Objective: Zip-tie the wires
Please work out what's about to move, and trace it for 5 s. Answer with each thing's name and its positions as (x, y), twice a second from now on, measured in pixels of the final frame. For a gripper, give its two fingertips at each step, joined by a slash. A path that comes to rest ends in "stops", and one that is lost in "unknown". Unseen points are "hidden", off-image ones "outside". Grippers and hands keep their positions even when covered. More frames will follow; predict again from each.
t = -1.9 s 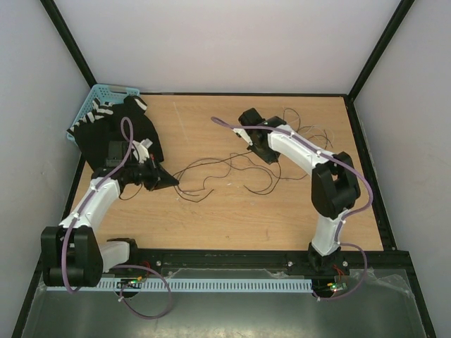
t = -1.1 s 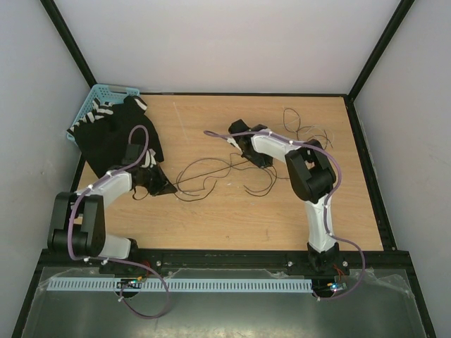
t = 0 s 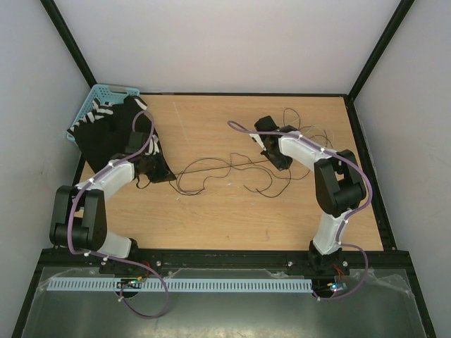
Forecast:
black wire: (231, 174) (233, 173) (233, 172) (234, 171) (235, 172) (234, 174) (234, 175) (236, 178) (237, 180) stops
robot's left gripper: (173, 178)/(174, 178) (171, 180)/(172, 179) (167, 184)/(169, 183) (167, 184)/(169, 183) (169, 185)/(169, 184) (168, 184)/(169, 184) (168, 184)/(171, 183) (163, 184)/(176, 178) (162, 179)/(179, 172) (151, 150)/(171, 146) (154, 152)/(174, 152)
robot's right gripper: (289, 167)/(289, 167) (294, 166)/(294, 166) (297, 165)/(297, 165) (301, 161)/(301, 161) (298, 166)/(298, 166) (290, 172)/(298, 167) (284, 170)/(301, 161) (284, 161)/(304, 152) (282, 159)/(302, 151) (288, 137)/(308, 133) (305, 133)/(318, 135)

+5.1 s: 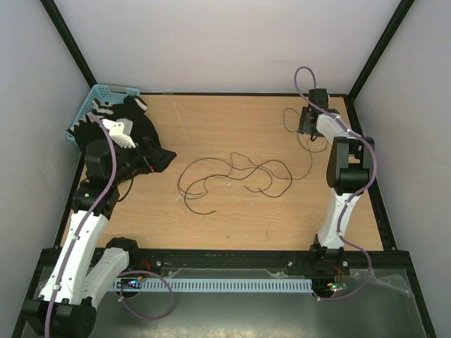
white wire: (314, 132) (314, 132) (310, 123) (313, 103) (315, 83) (318, 80) (317, 98) (317, 109) (324, 119) (316, 117) (311, 120)
gray wire: (302, 130) (302, 130) (302, 131) (290, 138) (278, 145) (271, 149) stops
robot's left gripper: (155, 153)/(174, 153) (156, 153)/(175, 153) (163, 136)/(180, 137) (188, 130)/(203, 133) (206, 135)/(221, 140) (222, 138)/(235, 147) (239, 147)/(249, 162) (264, 166)/(269, 186) (285, 178)/(286, 187) (286, 181)/(285, 196) (288, 185)/(288, 185)
robot's right gripper: (304, 133)/(317, 135) (304, 137)/(304, 137) (317, 91)/(317, 91) (313, 38)/(313, 38) (329, 4)/(329, 4) (340, 6)/(340, 6) (338, 30)/(338, 30) (353, 57)/(353, 57) (348, 59)/(348, 59) (347, 58)/(347, 58) (344, 60)/(344, 60)

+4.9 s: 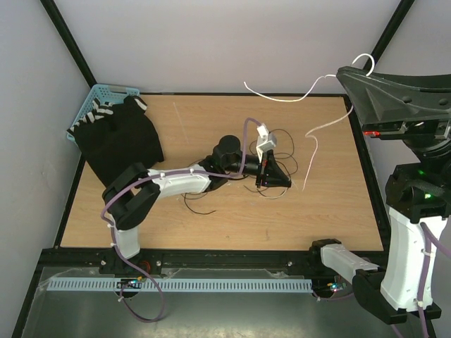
white wire: (317, 120) (282, 120) (267, 137) (253, 155) (245, 168) (244, 174) (245, 177) (250, 183) stops
robot's left gripper: (291, 185)/(291, 185) (239, 163)/(239, 163) (170, 166)/(170, 166) (161, 183)/(161, 182) (166, 188)/(166, 188) (165, 190)/(166, 189) (164, 188)/(167, 187) (159, 188)/(169, 185) (140, 185)/(162, 176) (138, 174)/(159, 166) (138, 174)/(159, 167)
robot's right gripper: (346, 61)/(346, 61) (306, 69)/(306, 69) (286, 125)/(286, 125) (316, 148)/(316, 148) (318, 159)/(318, 159) (309, 168)/(316, 168) (301, 165)/(324, 163) (308, 142)/(333, 142) (287, 137)/(309, 138) (258, 140)/(277, 142) (254, 139)/(270, 140)

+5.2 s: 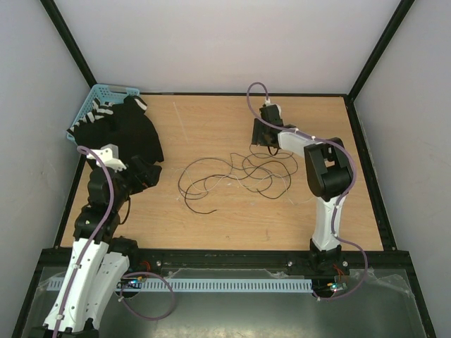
gray wire: (271, 149) (264, 142) (257, 134) (269, 109) (256, 119) (248, 125) (245, 129) (241, 132) (238, 113) (240, 113) (243, 124)
robot's left gripper: (138, 174)/(159, 167) (138, 175)/(159, 167) (141, 173)/(162, 167) (161, 166)/(179, 165) (171, 165)/(188, 167) (182, 166)/(197, 172) (185, 167)/(199, 173) (194, 171)/(207, 180) (195, 169)/(208, 177) (201, 174)/(215, 170) (236, 173)/(244, 168)
robot's right gripper: (255, 141)/(268, 142) (264, 142)/(264, 142) (269, 88)/(269, 88) (282, 42)/(282, 42) (274, 62)/(274, 62) (262, 88)/(262, 88) (256, 121)/(256, 121) (258, 102)/(258, 102) (271, 77)/(271, 77) (273, 82)/(273, 82) (275, 91)/(275, 91)

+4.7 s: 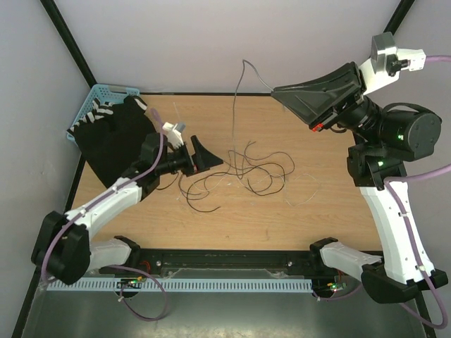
gray wire: (240, 113) (245, 132) (247, 128) (243, 128) (238, 158) (231, 176) (230, 176) (230, 179) stops
robot's left gripper: (210, 168)/(222, 162) (247, 178)/(251, 173) (250, 176)/(253, 172) (243, 175)/(244, 175) (194, 168)/(194, 168) (167, 181)/(168, 181) (163, 184)/(163, 184) (162, 187)/(163, 187) (161, 189)/(162, 189) (161, 191)/(163, 190) (157, 192)/(167, 189)
robot's right gripper: (275, 87)/(275, 87) (276, 94)/(276, 94) (277, 98)/(277, 98) (278, 96)/(278, 96) (285, 118)/(285, 118) (296, 153)/(296, 153) (305, 154)/(305, 154) (304, 161)/(304, 161) (306, 169)/(306, 169) (299, 173)/(300, 173) (292, 173)/(301, 173)

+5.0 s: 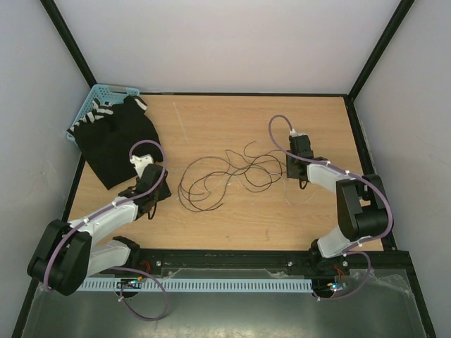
white zip tie: (180, 121) (180, 121) (180, 121) (180, 121) hidden hidden hidden hidden hidden (190, 122) (200, 138)
robot's left gripper: (157, 192)/(167, 188) (147, 175)/(168, 166) (154, 130)/(175, 123) (171, 129)/(187, 126) (182, 142)/(194, 140) (180, 144)/(191, 143) (185, 144)/(190, 144) (187, 143)/(188, 143) (179, 146)/(179, 146) (179, 140)/(180, 140) (189, 146)/(190, 146)
robot's right gripper: (292, 173)/(301, 173) (286, 157)/(309, 156) (283, 157)/(306, 157) (281, 158)/(303, 157) (281, 158)/(303, 157) (281, 157)/(303, 156) (281, 157)/(303, 156) (281, 157)/(303, 156) (276, 156)/(297, 155) (259, 154)/(275, 155) (241, 149)/(252, 156)

